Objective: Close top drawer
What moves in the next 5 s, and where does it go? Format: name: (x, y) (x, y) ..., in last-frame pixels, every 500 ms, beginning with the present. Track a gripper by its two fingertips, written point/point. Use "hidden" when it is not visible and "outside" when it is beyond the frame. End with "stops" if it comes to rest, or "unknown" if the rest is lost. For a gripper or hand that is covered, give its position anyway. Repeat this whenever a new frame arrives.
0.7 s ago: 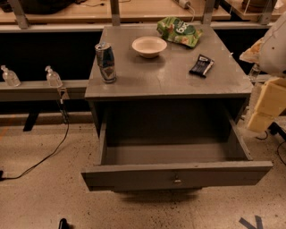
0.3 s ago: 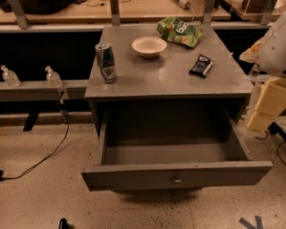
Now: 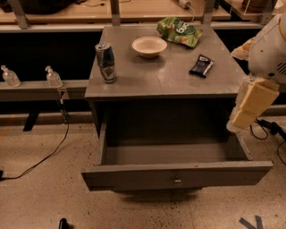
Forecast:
white gripper with yellow fingers: (231, 55)/(230, 129) (231, 58)/(228, 133) (224, 80)/(221, 143) (213, 110)/(211, 157) (202, 141)/(200, 171) (200, 166)/(200, 172) (201, 176)/(201, 179) (201, 182)/(201, 186) (202, 184)/(202, 187) (203, 183)/(202, 186) (203, 177)/(203, 180)

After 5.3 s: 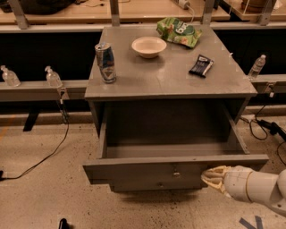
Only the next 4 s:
gray top drawer: (172, 142) (171, 137) (170, 132) (170, 128) (168, 119) (167, 115) (166, 114) (166, 113) (165, 112)
white gripper with yellow fingers: (202, 174)/(201, 177) (192, 172)/(191, 175) (181, 170)/(180, 173) (179, 162)/(178, 165) (179, 154)/(179, 157) (185, 140)/(184, 142) (186, 135)/(186, 138) (186, 133)/(185, 136) (185, 132)/(185, 135)

